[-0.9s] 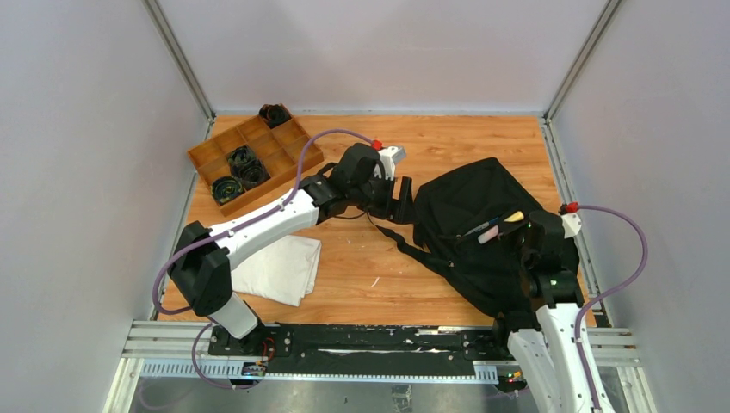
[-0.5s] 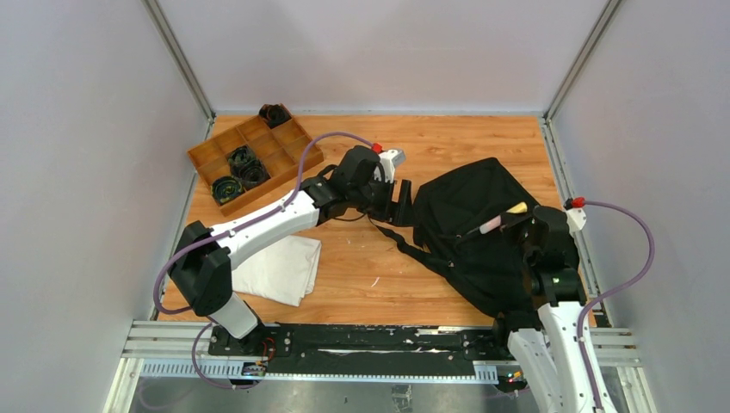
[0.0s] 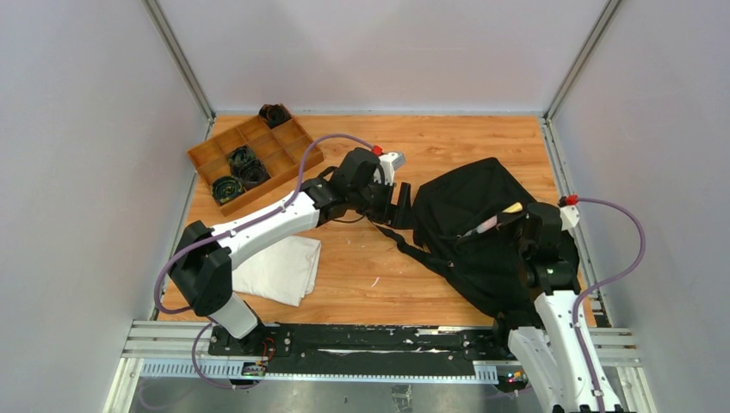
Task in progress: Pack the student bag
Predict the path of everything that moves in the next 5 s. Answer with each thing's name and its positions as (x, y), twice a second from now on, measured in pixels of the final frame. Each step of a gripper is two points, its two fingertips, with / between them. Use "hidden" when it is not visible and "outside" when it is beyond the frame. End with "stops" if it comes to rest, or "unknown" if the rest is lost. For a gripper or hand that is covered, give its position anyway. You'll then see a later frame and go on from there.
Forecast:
black backpack: (490, 236) (490, 236) (490, 236) (490, 236) (490, 236) (490, 236) (490, 236) (490, 236) (471, 235) (450, 225) (438, 213)
pink and yellow highlighter: (500, 218) (484, 226) hidden hidden hidden hidden hidden hidden hidden hidden hidden
robot's left gripper: (396, 219)/(417, 225) (396, 219)/(416, 226) (397, 220)/(417, 227) (378, 218)/(397, 218) (376, 218)/(393, 217) (378, 219)/(395, 218) (404, 234)/(424, 232) (433, 244)/(449, 239) (434, 238)/(434, 238) (394, 219)/(394, 219) (375, 187)/(389, 185)
robot's right gripper: (503, 216)/(504, 216) (487, 225)/(488, 226) (491, 210)/(502, 223) (434, 218)/(449, 212) (438, 239)/(452, 227) (448, 237)/(453, 232) (454, 229)/(454, 229) (463, 228)/(463, 228) (476, 218)/(476, 218) (488, 194)/(488, 194) (479, 179)/(497, 183)

